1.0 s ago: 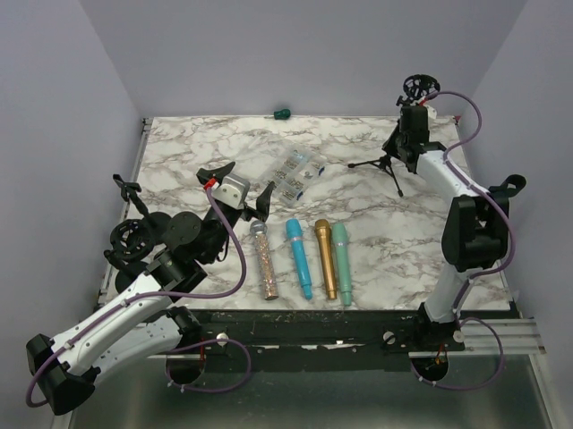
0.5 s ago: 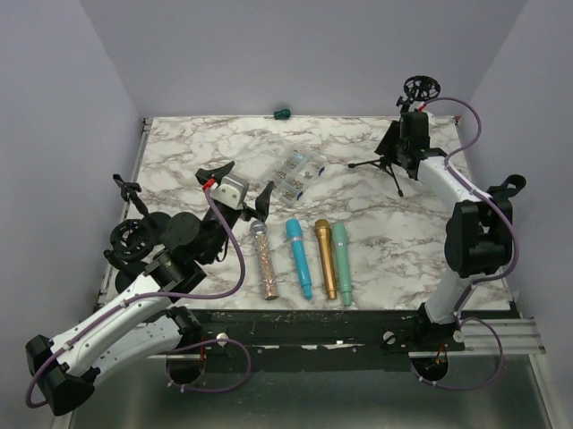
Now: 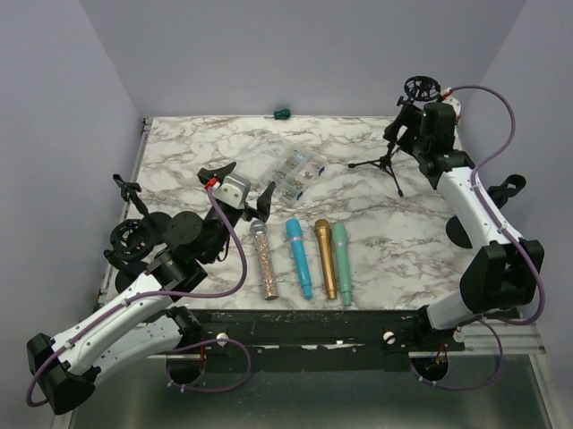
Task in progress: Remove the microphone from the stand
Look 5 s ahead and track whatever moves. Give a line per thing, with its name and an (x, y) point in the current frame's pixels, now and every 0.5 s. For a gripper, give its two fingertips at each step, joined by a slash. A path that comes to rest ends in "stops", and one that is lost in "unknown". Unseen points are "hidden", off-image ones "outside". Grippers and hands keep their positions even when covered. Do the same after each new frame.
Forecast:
black tripod microphone stand with shock mount: (395, 136) (395, 136) (395, 136) (395, 138) (395, 138) (392, 141) (387, 147) (386, 147) (387, 147) (403, 148) (435, 153)
robot's right gripper: (390, 129)/(414, 143) (422, 85)/(442, 100) (408, 106)/(426, 120) (395, 150)/(413, 163) (413, 90)/(433, 106) (399, 127)/(416, 141) (399, 127)/(421, 142) (358, 163)/(381, 171) (345, 149)/(366, 154) (364, 150)/(384, 156) (396, 152)/(416, 162)

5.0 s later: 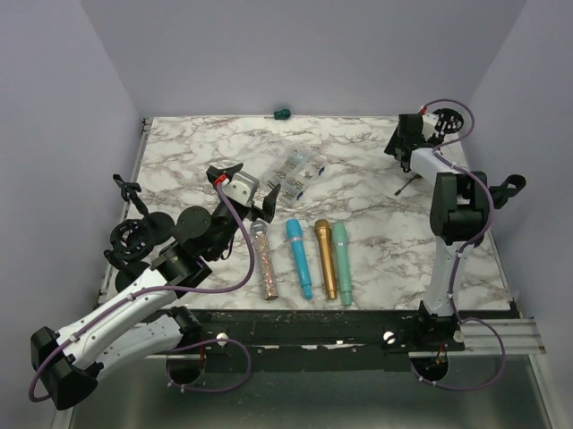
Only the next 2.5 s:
robot's left gripper: (244, 165)/(279, 184) (245, 165)/(280, 184) (248, 166)/(282, 185) (244, 165)/(278, 185) (204, 165)/(242, 184) (145, 203)/(176, 224)
robot's right gripper: (396, 152)/(415, 161) (405, 154)/(426, 166) (373, 170)/(400, 179) (355, 185)/(383, 191) (388, 188)/(416, 194) (419, 191)/(449, 195)

